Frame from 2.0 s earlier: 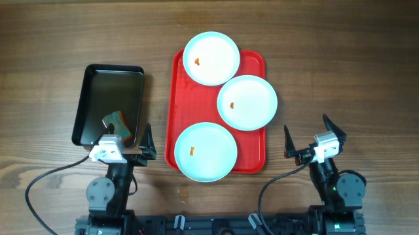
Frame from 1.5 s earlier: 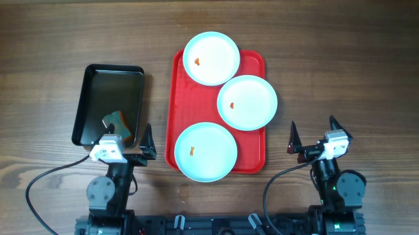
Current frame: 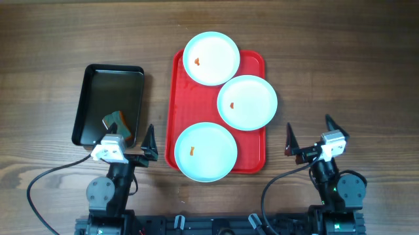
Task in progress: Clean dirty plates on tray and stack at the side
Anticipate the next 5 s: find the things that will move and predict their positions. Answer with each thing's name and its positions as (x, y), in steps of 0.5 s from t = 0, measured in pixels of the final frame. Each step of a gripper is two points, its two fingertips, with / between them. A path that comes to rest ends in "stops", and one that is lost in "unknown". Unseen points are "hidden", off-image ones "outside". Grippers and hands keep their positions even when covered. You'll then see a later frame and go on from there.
green and orange sponge: (118, 128) (118, 128) (118, 128) (118, 128) (118, 128) (118, 127) (120, 125) (120, 117) stops
robot's left gripper: (118, 122)/(151, 125) (105, 105)/(144, 112) (119, 81)/(155, 79) (127, 93)/(159, 88) (83, 111)/(115, 95) (108, 123)/(117, 119) (119, 118)/(119, 118) (108, 115)/(124, 107) (123, 123)/(123, 123) (104, 107)/(122, 99) (116, 113)/(122, 110)
robot's right gripper: (287, 125)/(322, 115) (287, 127)/(323, 108) (276, 74)/(302, 72) (254, 97)/(280, 99) (246, 97)/(273, 96) stops

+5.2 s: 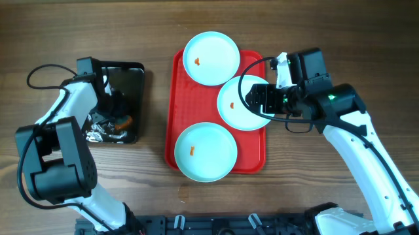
green and orange sponge: (120, 116) (120, 119) (119, 118) (117, 112) (132, 108) (172, 104) (213, 100) (237, 98) (240, 100) stops
robot's left gripper: (120, 115)/(120, 115) (108, 112)/(122, 106) (121, 118)/(121, 118) (114, 104)/(114, 104) (117, 106)/(117, 106) (152, 96)/(152, 96) (233, 86)/(233, 86) (237, 95)/(237, 95) (237, 96)/(237, 96) (238, 97)/(238, 97) (242, 102)/(242, 102)
robot's right gripper: (247, 99)/(274, 99) (247, 99)/(274, 99) (247, 99)/(274, 99) (247, 99)/(274, 99) (247, 99)/(274, 99) (247, 99)/(274, 100) (269, 98)/(288, 103) (272, 107)/(278, 109) (271, 107)/(274, 108) (274, 101)/(274, 101) (271, 102)/(277, 103)

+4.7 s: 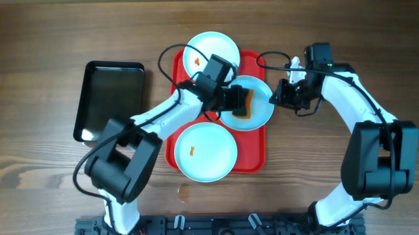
green and orange sponge: (243, 103) (240, 102) (242, 100) (242, 100) (242, 100) (231, 101) (223, 102) (219, 106) hidden (181, 91) (139, 93)
robot's left gripper: (243, 101)/(243, 101) (241, 101)/(241, 101) (242, 98)/(242, 98) (242, 99)/(242, 99) (243, 99)/(243, 99) (234, 105)/(234, 105) (219, 103)/(219, 103) (213, 105)/(213, 105) (188, 93)/(189, 93) (178, 87)/(178, 87) (140, 88)/(140, 88)
robot's right gripper: (270, 101)/(277, 103) (270, 103)/(275, 105) (270, 102)/(271, 102) (268, 104)/(271, 105) (268, 105)/(269, 105) (268, 105)/(268, 105) (268, 106)/(268, 106) (265, 107)/(266, 107) (267, 107)/(268, 108) (277, 105)/(277, 105) (279, 103)/(279, 103)

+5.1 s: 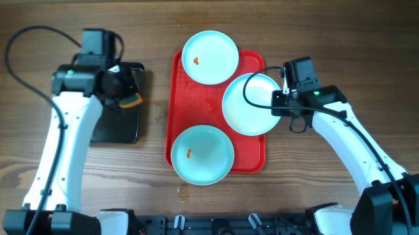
green and orange sponge: (128, 93) (107, 111) (110, 114) (114, 117) stops
light blue plate: (252, 104) (253, 107) (252, 107) (251, 108) (247, 101) (245, 92) (245, 88) stops
robot's left gripper: (127, 87)/(127, 87) (103, 106)/(103, 106) (102, 110)/(111, 105) (92, 116)/(121, 101) stops
robot's right gripper: (281, 104)/(282, 104) (282, 105)/(282, 105) (285, 104)/(286, 104) (284, 106)/(284, 106) (280, 95)/(280, 95) (269, 92)/(269, 91) (269, 86)/(269, 86) stops

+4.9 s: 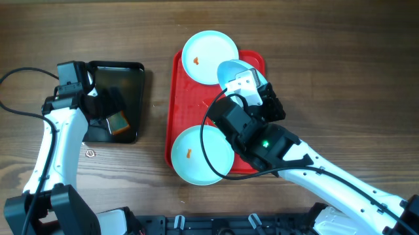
light blue plate: (244, 86) (241, 89) (305, 82) (317, 100) (317, 105) stops
light blue plate: (202, 155) (202, 155) (202, 155) (202, 155) (202, 155) (204, 155) (207, 143) (208, 129) (208, 125) stops
robot's left gripper: (92, 116)/(121, 101) (92, 116)/(121, 101) (92, 116)/(121, 101) (93, 116)/(121, 101) (92, 116)/(121, 101) (92, 116)/(121, 101) (92, 116)/(121, 101) (92, 116)/(121, 101) (92, 116)/(121, 101) (89, 97)/(118, 82) (114, 120)/(120, 115)
robot's right gripper: (268, 85)/(269, 85) (269, 89)/(269, 89) (330, 93)/(331, 93) (343, 113)/(348, 118) (283, 107)/(295, 112) (231, 152)/(244, 148) (234, 143)/(235, 143) (234, 110)/(240, 108) (233, 121)/(248, 116) (229, 123)/(245, 118) (230, 125)/(245, 121)

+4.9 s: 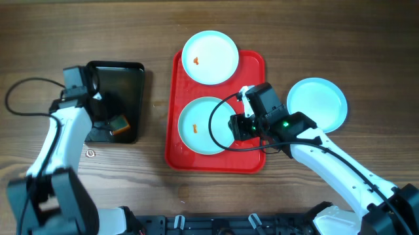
robot's left gripper: (106, 118)/(123, 106) (120, 118)/(120, 118) (108, 109)/(124, 101) (124, 119)/(124, 119) (108, 112)/(122, 106) (122, 112)/(122, 112) (113, 119)/(125, 114) (122, 121)/(122, 121) (107, 111)/(121, 104) (121, 116)/(121, 116) (117, 110)/(117, 110)
robot's right gripper: (230, 125)/(246, 120) (228, 126)/(243, 122) (228, 126)/(243, 122) (227, 127)/(242, 123) (227, 126)/(241, 123) (226, 126)/(240, 122) (226, 125)/(240, 122) (225, 125)/(239, 122) stops

